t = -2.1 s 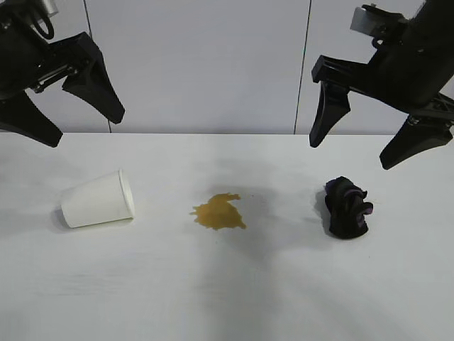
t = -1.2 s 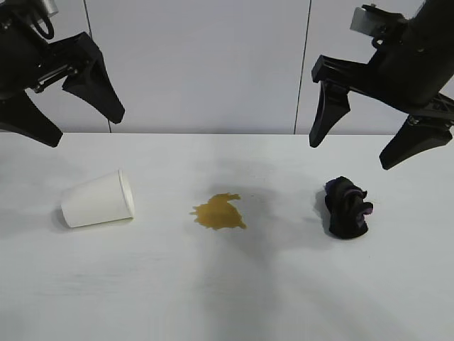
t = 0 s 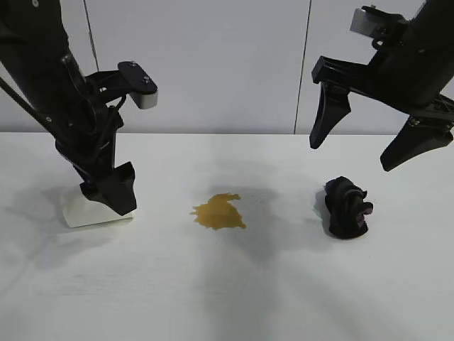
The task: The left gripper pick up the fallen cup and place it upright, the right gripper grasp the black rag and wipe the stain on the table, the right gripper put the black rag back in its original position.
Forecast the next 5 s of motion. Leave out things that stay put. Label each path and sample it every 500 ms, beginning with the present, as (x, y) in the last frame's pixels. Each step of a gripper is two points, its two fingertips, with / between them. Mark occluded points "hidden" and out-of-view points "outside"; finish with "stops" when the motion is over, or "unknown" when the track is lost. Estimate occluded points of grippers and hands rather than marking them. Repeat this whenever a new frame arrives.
white paper cup: (98, 200) (111, 212) (108, 207) (111, 158) (124, 100) (108, 140) (113, 182) (112, 199) (99, 207) stops
robot's left gripper: (120, 187)/(136, 218) (119, 214)/(134, 245) (114, 223)/(127, 242) (120, 174)/(133, 190) (137, 111)/(148, 118) (123, 142)/(129, 154) (128, 186)/(132, 200) (129, 201)/(133, 216) (127, 186)/(134, 208) (81, 128)/(108, 128) (71, 132)/(114, 118)

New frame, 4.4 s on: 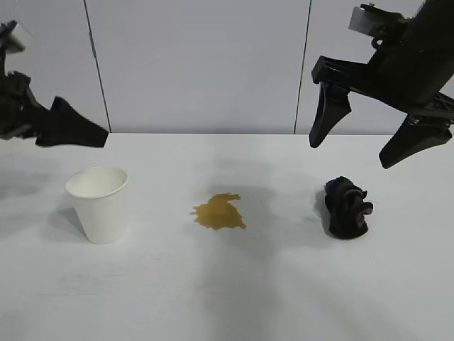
black rag: (347, 208) (347, 208) (347, 208) (347, 208) (341, 195) (281, 167) (218, 207) (232, 205) (213, 216) (203, 221) (258, 188)
robot's left gripper: (91, 142)/(112, 147) (74, 129)/(113, 116) (68, 136)/(113, 119) stops
robot's right gripper: (328, 153)/(371, 165) (328, 152)/(371, 164) (360, 170)/(404, 173) (333, 198)/(369, 200) (345, 218)/(352, 219) (275, 172)/(281, 172) (209, 219)/(216, 219) (250, 209)/(256, 208) (240, 212)/(246, 212) (197, 229)/(203, 228) (254, 203)/(259, 202)

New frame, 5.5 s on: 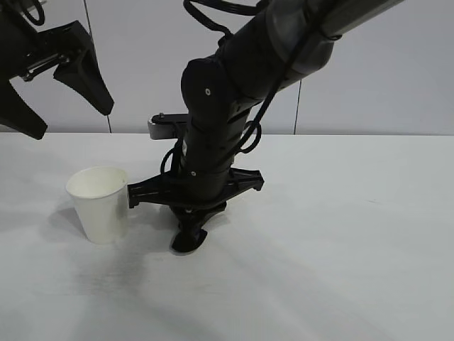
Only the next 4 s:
black rag: (189, 224) (249, 191) (223, 200) (205, 200) (264, 177) (276, 187) (330, 188) (329, 222) (329, 222)
robot's left gripper: (67, 142)/(112, 124) (67, 142)/(112, 125) (67, 142)/(112, 125) (67, 142)/(112, 125) (67, 142)/(112, 125) (67, 142)/(112, 125) (67, 142)/(112, 125) (73, 141)/(118, 121) (76, 143)/(121, 121)
robot's right gripper: (184, 232)/(191, 231) (247, 205)/(253, 205) (220, 210)/(226, 209) (198, 215)/(205, 214) (261, 195)/(266, 194) (223, 217)/(229, 216) (324, 201)/(331, 201) (313, 202)/(359, 202) (298, 154)/(346, 168)

